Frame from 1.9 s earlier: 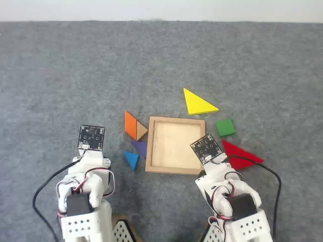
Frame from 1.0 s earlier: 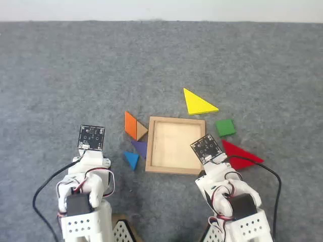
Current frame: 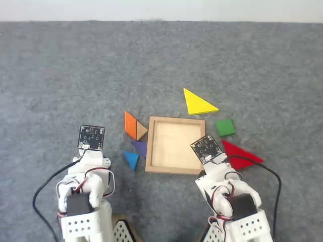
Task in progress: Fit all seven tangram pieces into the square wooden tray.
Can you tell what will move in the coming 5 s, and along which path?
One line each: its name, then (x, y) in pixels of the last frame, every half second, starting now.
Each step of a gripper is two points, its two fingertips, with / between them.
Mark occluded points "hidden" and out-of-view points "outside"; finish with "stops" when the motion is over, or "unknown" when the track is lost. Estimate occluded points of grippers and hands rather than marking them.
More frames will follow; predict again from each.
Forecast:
right gripper: (211, 166)/(216, 163) (211, 166)/(216, 163) (211, 166)/(216, 163) (211, 166)/(216, 163) (211, 166)/(216, 163) (211, 166)/(216, 163) (232, 161)/(237, 160) (256, 162)/(261, 162) (250, 158)/(255, 155) (244, 156)/(252, 148) (233, 157)/(246, 143)

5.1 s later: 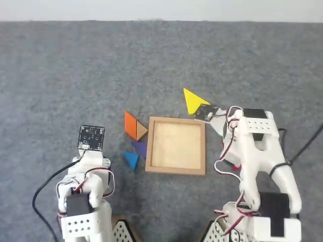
large red triangle: (240, 156) hidden (240, 156) (238, 154) (230, 150) hidden (178, 140) (180, 142) (182, 144) (178, 139) (173, 131)
square wooden tray: (176, 146) (176, 146) (176, 146) (176, 146) (176, 146) (176, 146) (176, 146) (176, 146) (176, 146) (174, 141) (171, 135)
right gripper: (231, 157)/(244, 143) (233, 163)/(245, 149) (233, 163)/(244, 150) (232, 160)/(242, 148) (224, 154)/(234, 143) (185, 144)/(196, 132) (174, 146)/(185, 135) (183, 151)/(195, 140) (192, 156)/(205, 146) (190, 149)/(201, 140) (185, 139)/(194, 132)

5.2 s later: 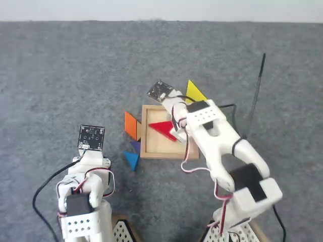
large red triangle: (171, 129) (168, 116) (167, 111) (167, 111) (168, 112) (168, 112) (168, 112) (172, 117) (187, 124) (200, 126) (195, 126)
square wooden tray: (170, 132) (165, 126) (163, 123) (163, 123) (163, 123) (164, 123) (165, 123) (173, 129) (188, 135) (199, 137) (194, 137)
right gripper: (183, 135)/(191, 129) (181, 126)/(189, 121) (182, 124)/(189, 119) (185, 127)/(192, 123) (187, 129)/(195, 126) (188, 130)/(195, 127) (188, 131)/(195, 128) (198, 131)/(205, 129) (216, 134)/(223, 133) (223, 139)/(231, 137) (212, 125)/(221, 121)

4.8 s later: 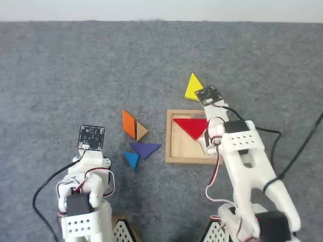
large yellow triangle: (197, 91) (197, 91) hidden (197, 91) (197, 91) (199, 91) (201, 94) stops
right gripper: (215, 139)/(222, 136) (205, 111)/(215, 106) (191, 96)/(203, 88) (188, 95)/(204, 86) (186, 88)/(204, 84) (189, 90)/(205, 85) (193, 96)/(207, 88) (194, 101)/(207, 89) (194, 102)/(207, 90) (195, 101)/(207, 90) (197, 96)/(210, 85)

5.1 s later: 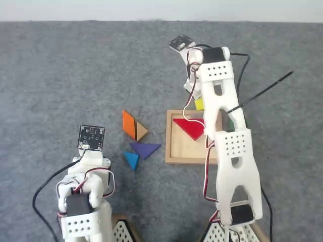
large yellow triangle: (202, 96) hidden hidden hidden hidden (204, 89) (212, 79) (206, 108) (201, 137) (191, 140) (189, 140)
right gripper: (198, 94)/(211, 83) (201, 106)/(213, 93) (199, 102)/(211, 91) (199, 101)/(210, 91) (199, 101)/(209, 91) (204, 97)/(213, 88) (208, 84)/(219, 77) (200, 110)/(212, 104) (192, 136)/(205, 131) (183, 140)/(197, 135) (181, 142)/(194, 136)

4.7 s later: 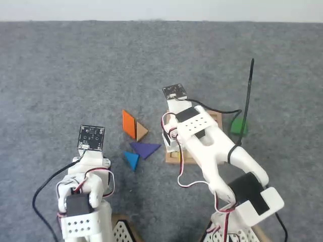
large red triangle: hidden hidden hidden (195, 126) (196, 124) (199, 119) (201, 114) stops
large yellow triangle: (187, 142) (190, 139) (193, 138) hidden (178, 133) (181, 126) (184, 120) (184, 120) (184, 121) (184, 124) (184, 126)
square wooden tray: (194, 137) (194, 137) (194, 137) (194, 137) (194, 137) (196, 134) (199, 129) stops
right gripper: (180, 142)/(193, 137) (181, 141)/(195, 136) (180, 141)/(194, 135) (175, 140)/(184, 136) (194, 135)/(200, 133) (197, 129)/(203, 128) (203, 120)/(209, 119) (202, 114)/(208, 113) (199, 107)/(205, 106) (210, 111)/(216, 110) (221, 115)/(227, 114)

